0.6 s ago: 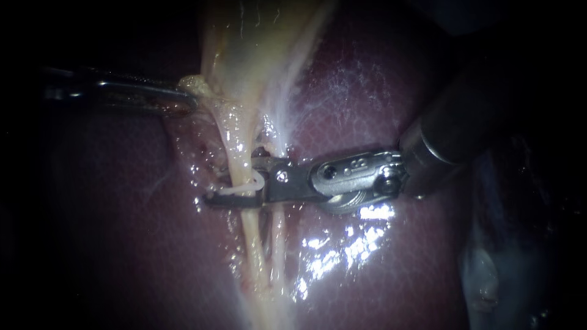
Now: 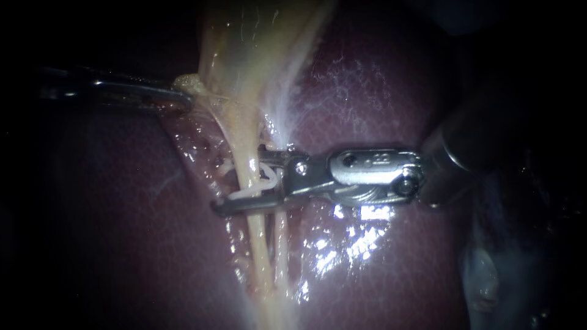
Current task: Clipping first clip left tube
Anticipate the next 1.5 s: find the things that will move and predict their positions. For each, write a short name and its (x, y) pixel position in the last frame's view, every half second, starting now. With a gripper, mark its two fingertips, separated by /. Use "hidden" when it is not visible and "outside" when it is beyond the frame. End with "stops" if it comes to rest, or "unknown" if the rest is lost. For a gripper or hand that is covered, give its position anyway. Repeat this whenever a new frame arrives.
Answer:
white surgical clip: (250, 179) (247, 197) (246, 227) (246, 258)
right gripper: (214, 207)/(225, 164) (218, 227)/(217, 184) (219, 256)/(216, 221) (220, 285)/(214, 258)

